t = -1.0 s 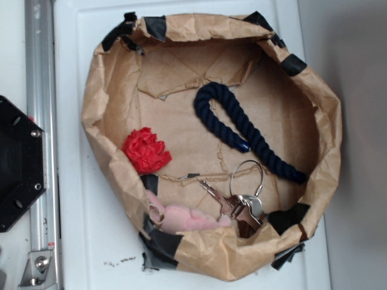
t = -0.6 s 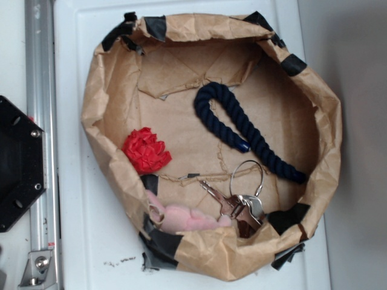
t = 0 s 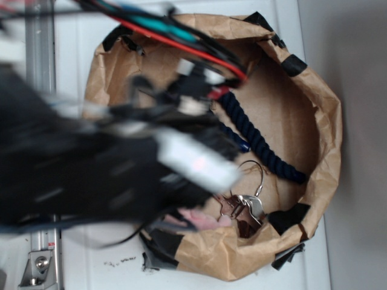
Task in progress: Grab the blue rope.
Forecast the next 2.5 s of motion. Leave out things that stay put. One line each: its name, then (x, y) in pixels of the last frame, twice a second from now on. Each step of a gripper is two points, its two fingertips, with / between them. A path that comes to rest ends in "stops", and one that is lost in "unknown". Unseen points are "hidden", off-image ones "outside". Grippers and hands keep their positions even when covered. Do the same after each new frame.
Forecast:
dark blue rope: (243, 129) (243, 129) (244, 131) (242, 133) (227, 128) (215, 122)
black robot gripper: (189, 158)/(206, 120) (225, 134)/(254, 103) (238, 142)/(260, 118) (242, 146)/(254, 132) (224, 145)/(233, 128) (210, 133)/(215, 112)

